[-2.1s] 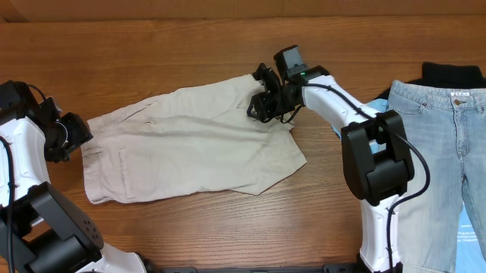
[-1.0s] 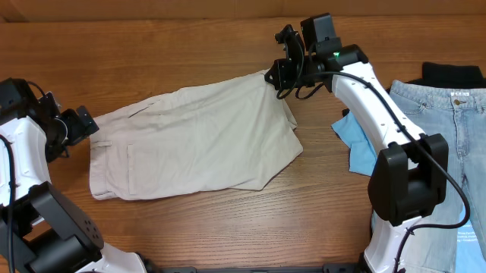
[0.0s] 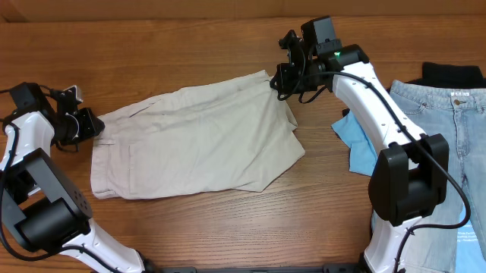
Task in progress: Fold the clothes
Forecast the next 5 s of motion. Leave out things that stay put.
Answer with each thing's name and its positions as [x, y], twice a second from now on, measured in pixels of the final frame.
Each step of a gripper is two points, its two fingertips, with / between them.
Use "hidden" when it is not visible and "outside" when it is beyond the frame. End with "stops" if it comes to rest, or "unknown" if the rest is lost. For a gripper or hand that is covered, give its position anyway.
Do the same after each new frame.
robot's left gripper: [98, 126]/[103, 124] [96, 129]/[105, 126] [88, 129]/[88, 129] [89, 122]/[89, 122] [76, 134]/[98, 119] [100, 127]/[113, 118] [134, 153]/[135, 153] [131, 151]/[132, 151] [131, 150]/[132, 150] [130, 149]/[132, 148] [125, 138]/[128, 137]
robot's right gripper: [272, 85]/[273, 85] [274, 84]/[274, 84] [272, 73]/[272, 73] [270, 61]/[270, 61] [277, 71]/[297, 70] [285, 114]/[314, 113] [284, 147]/[304, 149] [253, 169]/[271, 175] [263, 175]/[266, 176] [279, 171]/[280, 171] [279, 146]/[285, 147]

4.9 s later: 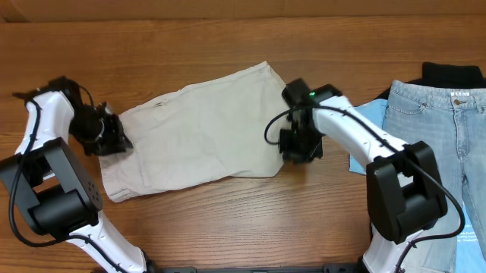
beige shorts: [205, 133] [205, 133] [205, 133] [205, 133] [207, 132] [215, 131] [221, 134] [223, 135] [224, 135] [224, 136] [205, 137]
robot's left gripper: [126, 149]/[132, 145] [169, 129]/[169, 129] [182, 143]/[185, 142] [141, 116]/[141, 116] [115, 119]/[126, 113] [106, 133]/[139, 116] [98, 164]/[126, 143] [113, 169]/[136, 150] [119, 163]/[137, 151] [131, 164]/[146, 154] [144, 170]/[145, 169]
robot's right gripper: [284, 162]/[293, 163] [253, 126]/[256, 126] [325, 114]/[328, 116] [275, 129]/[277, 129] [230, 143]/[230, 143] [277, 123]/[277, 123] [277, 125]/[278, 126] [266, 122]/[273, 124] [235, 133]/[245, 133] [236, 143]/[245, 143] [243, 148]/[248, 148]

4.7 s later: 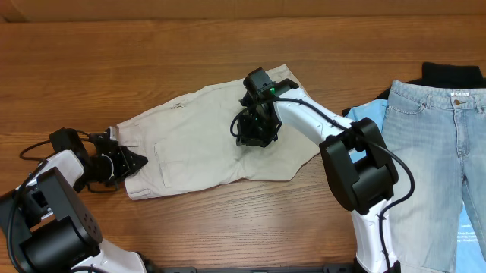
beige shorts: [225, 136] [192, 138] [171, 140] [197, 147] [208, 154] [212, 160] [216, 159] stops
robot's left gripper: [143, 165]/[146, 162] [120, 163]/[122, 162] [109, 109]/[111, 108] [189, 120]/[191, 120] [215, 142]/[217, 141] [198, 118]/[200, 117] [224, 148]/[237, 149] [189, 111]/[229, 105] [177, 115]/[181, 114] [187, 145]/[192, 144] [180, 109]/[184, 109]
robot's right gripper: [237, 145]/[246, 145] [250, 131]/[255, 132] [283, 94]/[288, 95] [306, 89]/[312, 92] [306, 89]/[313, 92] [306, 90]/[313, 93] [306, 90]/[313, 93] [296, 89]/[304, 92] [245, 148]/[245, 148] [266, 174]/[267, 174] [263, 141]/[264, 141]

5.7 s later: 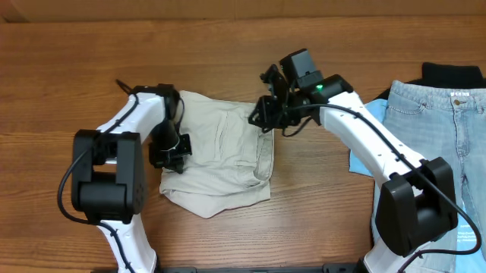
beige shorts: [218, 154] [212, 137] [211, 126] [219, 123] [227, 120] [232, 118] [184, 86] [99, 76] stops
robot's left gripper: [181, 175]/[181, 175] [174, 108]/[174, 108] [157, 115]/[190, 102] [171, 157]/[200, 141] [200, 130]/[210, 123] [216, 124]/[217, 123] [178, 93]/[180, 90] [82, 77]/[83, 74] [91, 111]/[94, 82] [48, 74]/[76, 58] [111, 119]/[161, 142]
robot's right gripper: [253, 125]/[258, 126] [239, 127]/[242, 127] [244, 140]/[245, 140] [244, 140]/[245, 141] [245, 141]/[246, 141] [246, 142]/[247, 142] [252, 131]/[252, 131] [256, 137]/[256, 137] [258, 141]/[258, 141] [272, 126]/[273, 126] [319, 116]/[363, 107]

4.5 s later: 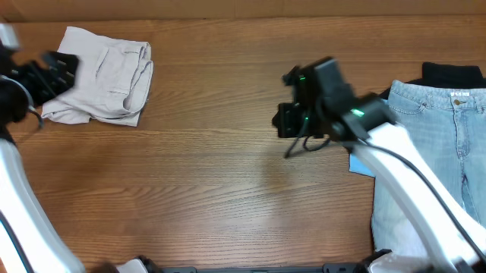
robot's left gripper: [48, 74]/[76, 58] [111, 119]/[161, 142] stops
robot's right gripper: [272, 126]/[273, 126] [319, 116]/[363, 107] [334, 136]/[381, 126] [334, 135]/[381, 125] [334, 135]/[381, 125] [334, 135]/[381, 125] [365, 109]/[417, 100] [355, 152]/[400, 143] [345, 161]/[386, 152] [339, 160]/[379, 150] [339, 160]/[379, 150]

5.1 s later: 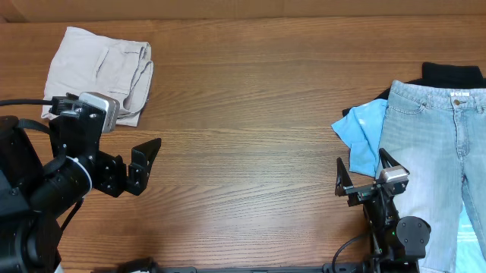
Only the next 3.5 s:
robot's left gripper: [108, 121]/[159, 141] [118, 113]/[169, 141] [128, 124]/[180, 153] [141, 149]/[187, 169] [152, 152]/[192, 171] [155, 156]/[193, 175] stops

